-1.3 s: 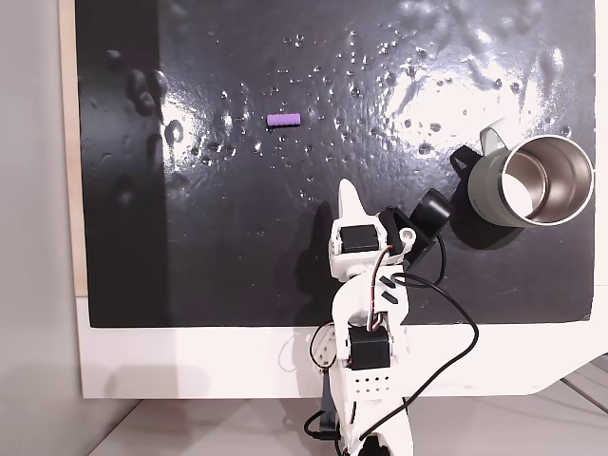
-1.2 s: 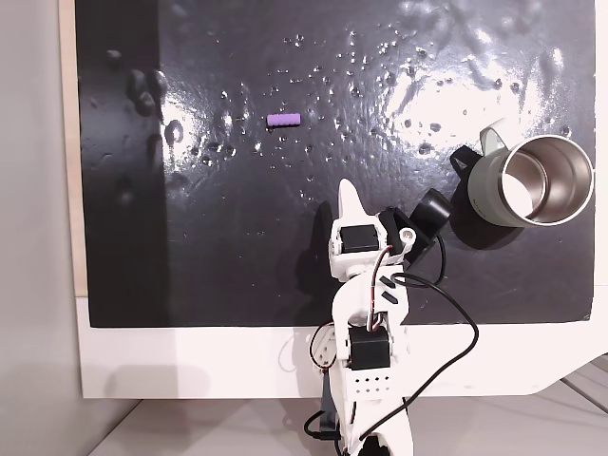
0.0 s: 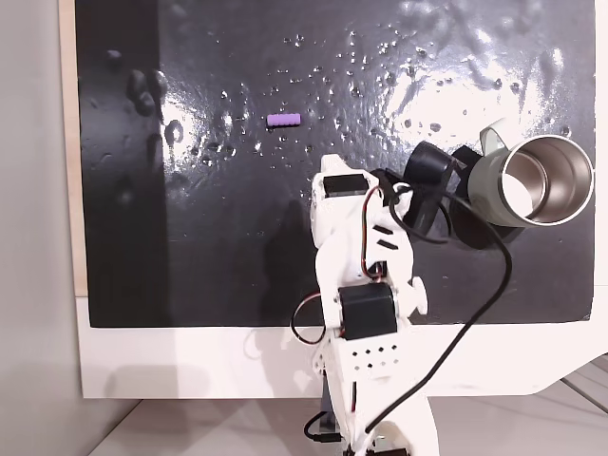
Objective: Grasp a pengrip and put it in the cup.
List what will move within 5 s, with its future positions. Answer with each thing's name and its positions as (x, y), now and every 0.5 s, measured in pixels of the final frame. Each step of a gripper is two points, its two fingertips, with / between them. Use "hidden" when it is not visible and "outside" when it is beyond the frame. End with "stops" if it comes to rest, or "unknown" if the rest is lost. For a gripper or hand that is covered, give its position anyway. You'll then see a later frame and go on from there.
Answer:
purple pen grip: (283, 120) hidden hidden hidden hidden hidden hidden (395, 126) (421, 136) (464, 151) (507, 167)
gripper: (328, 153)/(328, 153) (298, 107)/(302, 83) (290, 117)/(293, 95) (295, 114)/(298, 94) (286, 124)/(288, 110) (286, 124)/(286, 123) (256, 86)/(255, 84) (330, 102)/(330, 100) (514, 152)/(515, 150) (606, 169)/outside outside

